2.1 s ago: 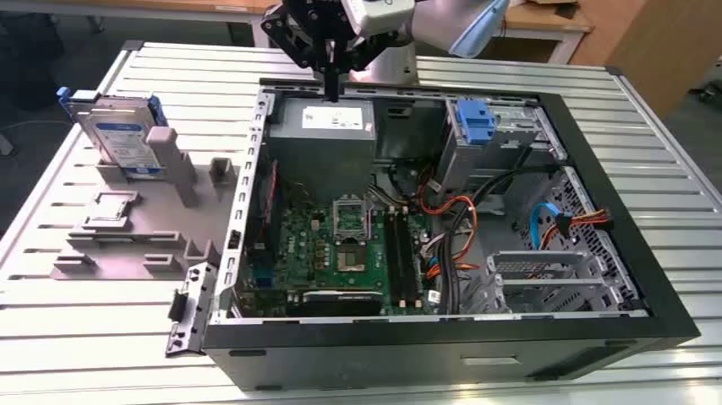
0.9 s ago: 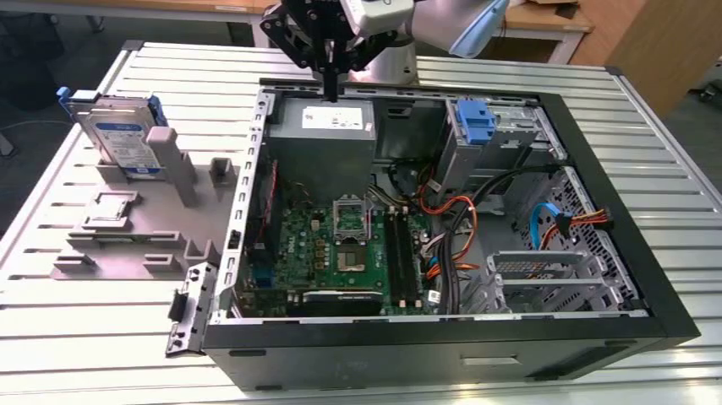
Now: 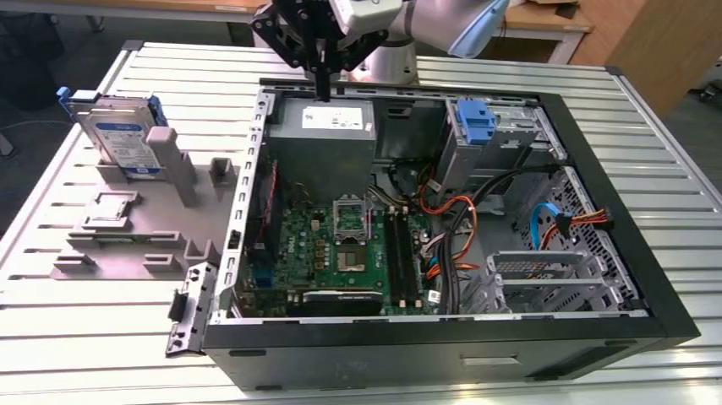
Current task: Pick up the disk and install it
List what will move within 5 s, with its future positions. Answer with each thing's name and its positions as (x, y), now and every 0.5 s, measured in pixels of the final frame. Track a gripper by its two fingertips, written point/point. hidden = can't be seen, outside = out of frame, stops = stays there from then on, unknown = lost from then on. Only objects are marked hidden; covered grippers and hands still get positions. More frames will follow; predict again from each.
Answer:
black robot gripper: (320, 101)/(327, 101) (317, 101)/(324, 101) (315, 100)/(322, 100) (312, 99)/(319, 99) (311, 99)/(317, 99) (309, 99)/(316, 99) (307, 99)/(314, 99) stops

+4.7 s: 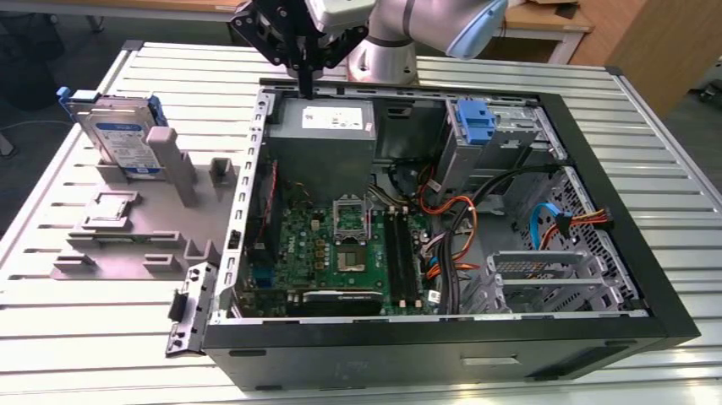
black robot gripper: (303, 99)/(310, 99) (302, 99)/(309, 99) (300, 99)/(307, 99) (298, 99)/(305, 99) (296, 99)/(303, 99) (294, 99)/(301, 99) (292, 99)/(299, 99) (290, 99)/(297, 99) stops

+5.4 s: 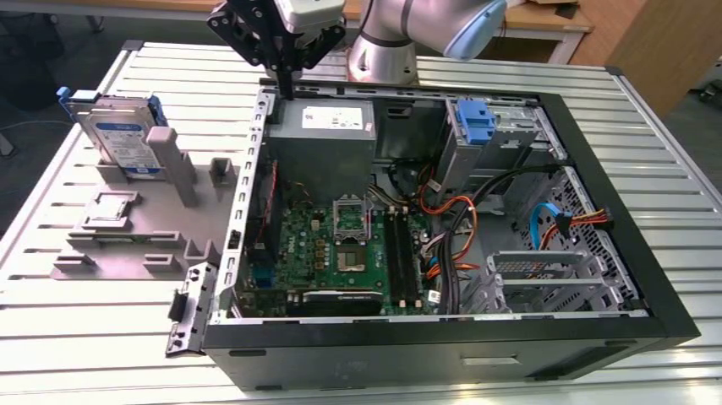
black robot gripper: (283, 99)/(290, 99) (281, 99)/(288, 99) (278, 99)/(284, 99) (275, 99)/(282, 99) (273, 99)/(280, 99) (271, 99)/(278, 99) (269, 99)/(275, 99) (266, 99)/(273, 99) (263, 99)/(270, 99) stops

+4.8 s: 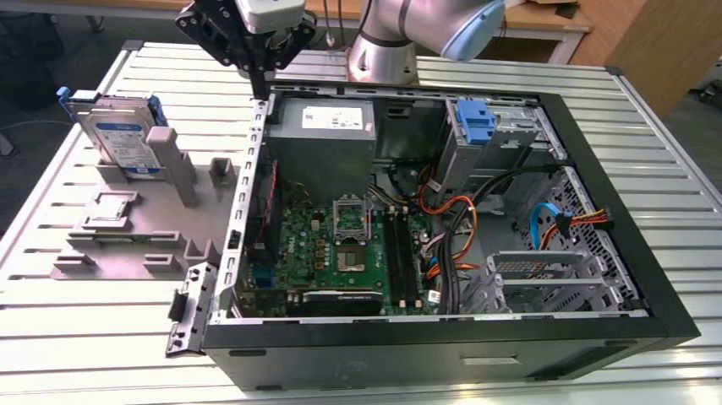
black robot gripper: (258, 99)/(265, 99) (256, 99)/(263, 99) (253, 99)/(260, 99) (251, 99)/(257, 99) (248, 99)/(255, 99) (246, 99)/(253, 99) (244, 99)/(250, 99) (241, 99)/(248, 99) (240, 99)/(246, 99) (237, 99)/(243, 99) (234, 99)/(240, 99)

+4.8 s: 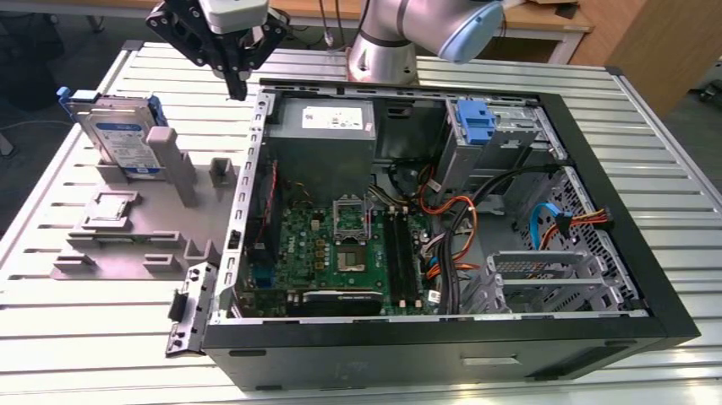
black robot gripper: (235, 99)/(241, 99) (232, 99)/(239, 99) (229, 99)/(236, 99) (226, 99)/(233, 99) (223, 99)/(231, 99) (221, 99)/(228, 99) (218, 99)/(226, 99) (215, 99)/(222, 99) (212, 99)/(219, 99) (209, 99)/(216, 99) (206, 99)/(213, 99)

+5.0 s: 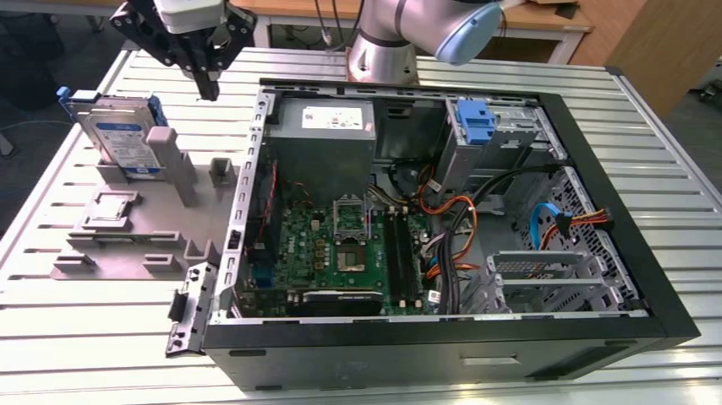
black robot gripper: (206, 99)/(213, 99) (204, 99)/(211, 99) (201, 99)/(207, 99) (197, 99)/(203, 99) (192, 99)/(200, 99) (190, 98)/(197, 98) (188, 92)/(196, 92) (185, 89)/(193, 89) (182, 87)/(190, 87) stops

